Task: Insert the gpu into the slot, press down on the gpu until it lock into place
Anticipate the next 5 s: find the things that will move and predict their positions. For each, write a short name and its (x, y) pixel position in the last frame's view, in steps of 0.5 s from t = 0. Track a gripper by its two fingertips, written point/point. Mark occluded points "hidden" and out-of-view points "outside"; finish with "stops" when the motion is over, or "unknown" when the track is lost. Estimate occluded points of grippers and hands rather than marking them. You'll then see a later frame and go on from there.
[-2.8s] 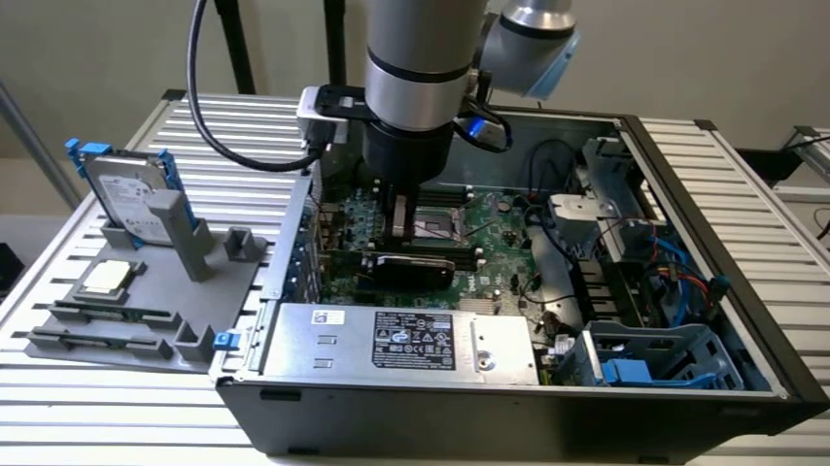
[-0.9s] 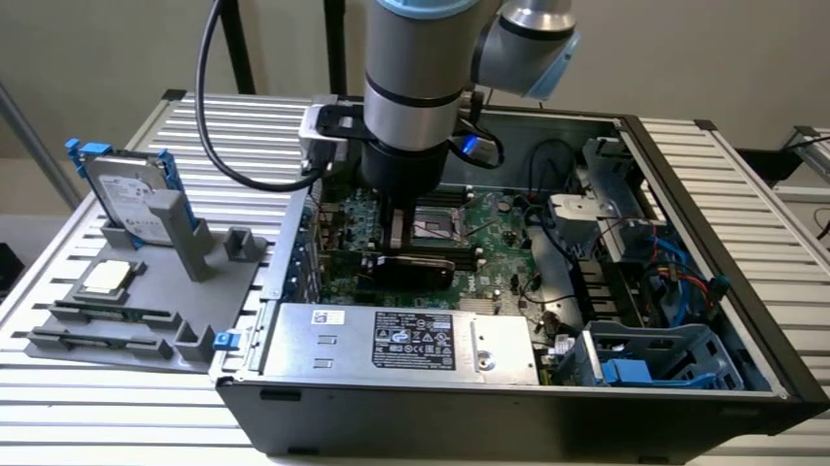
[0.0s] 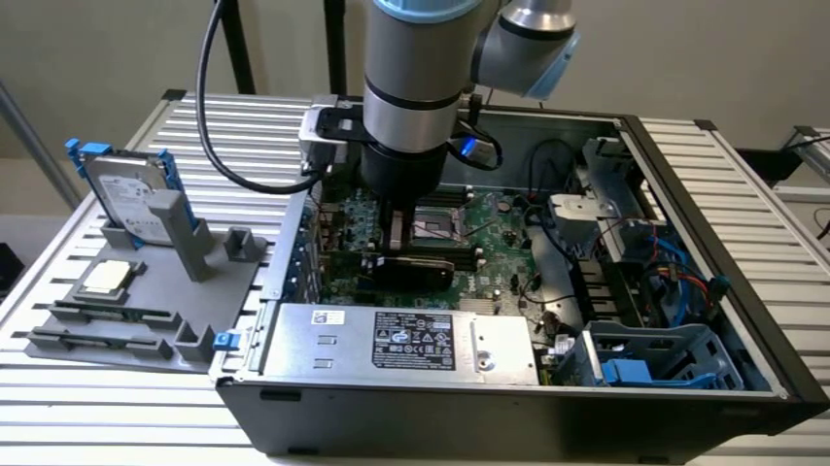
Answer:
gripper: (390, 250)/(390, 251) (390, 244)/(390, 244) (387, 241)/(387, 242) (383, 241)/(383, 241) (380, 240)/(380, 240) (369, 239)/(369, 239) (352, 238)/(352, 238) (341, 237)/(341, 237) (337, 237)/(337, 237) stops

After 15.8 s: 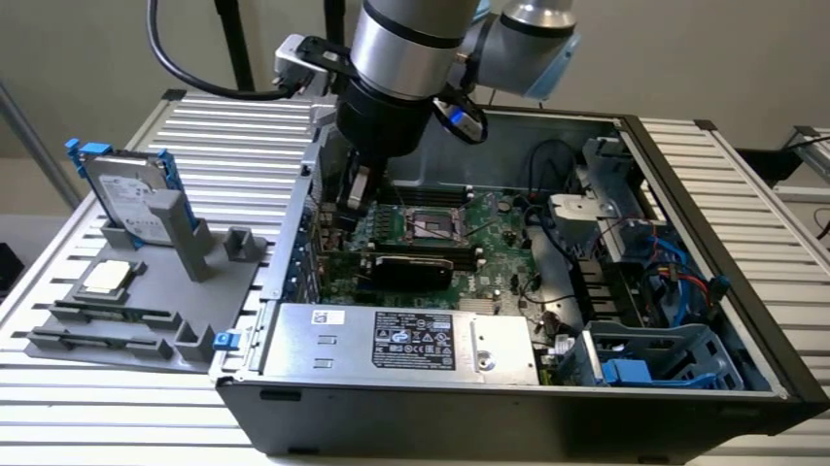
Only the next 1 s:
gripper: (346, 223)/(346, 224) (358, 226)/(358, 226) (372, 228)/(372, 228)

